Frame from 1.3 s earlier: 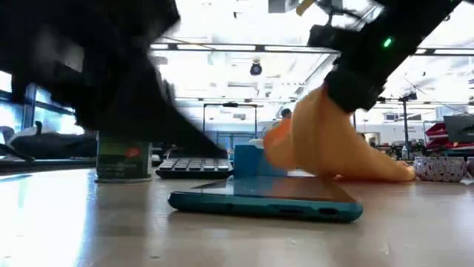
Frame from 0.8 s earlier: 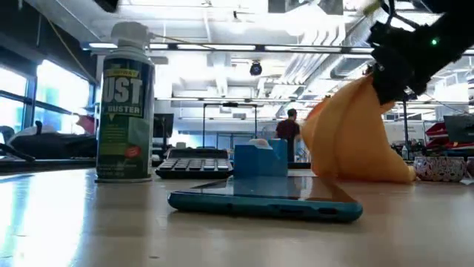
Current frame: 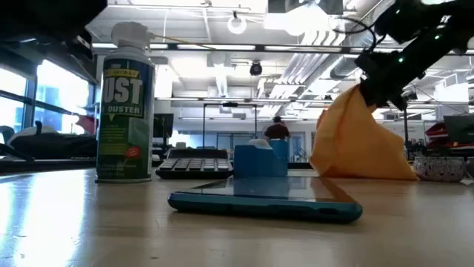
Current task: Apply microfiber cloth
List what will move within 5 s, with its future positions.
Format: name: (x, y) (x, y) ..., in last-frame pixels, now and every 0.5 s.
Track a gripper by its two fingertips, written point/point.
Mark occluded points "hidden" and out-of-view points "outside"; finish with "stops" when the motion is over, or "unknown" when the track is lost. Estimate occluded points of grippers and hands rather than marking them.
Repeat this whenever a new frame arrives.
orange microfiber cloth: (355, 140) (350, 138) (338, 100) (280, 99) (222, 99) (164, 98) (187, 125) (209, 151) (201, 159) stops
left gripper: (108, 2)/(92, 39) (124, 16)/(100, 55) (124, 19)/(101, 59) (124, 18)/(101, 59) (123, 18)/(101, 59) (123, 18)/(101, 59) (123, 18)/(101, 59) (123, 18)/(101, 59) (123, 16)/(101, 59) (122, 16)/(101, 59) (118, 19)/(102, 61)
right gripper: (358, 93)/(365, 102) (353, 90)/(358, 98) (338, 39)/(344, 47) outside outside outside outside (242, 75)/(250, 77) (245, 37)/(278, 30) (301, 12)/(332, 45) (341, 24)/(363, 66)

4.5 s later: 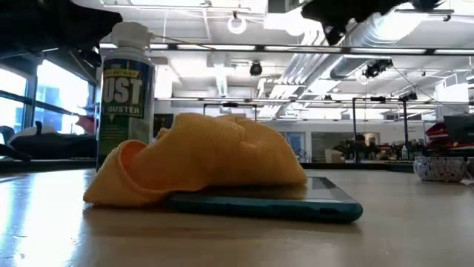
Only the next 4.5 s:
left gripper: (122, 16)/(101, 59) (118, 19)/(102, 61) (114, 22)/(102, 62) (116, 37)/(99, 75) (115, 42)/(97, 80) (119, 49)/(97, 86) stops
right gripper: (301, 12)/(332, 45) (341, 24)/(363, 66) (380, 37)/(394, 87) (376, 53)/(394, 91) (373, 66)/(395, 94) stops

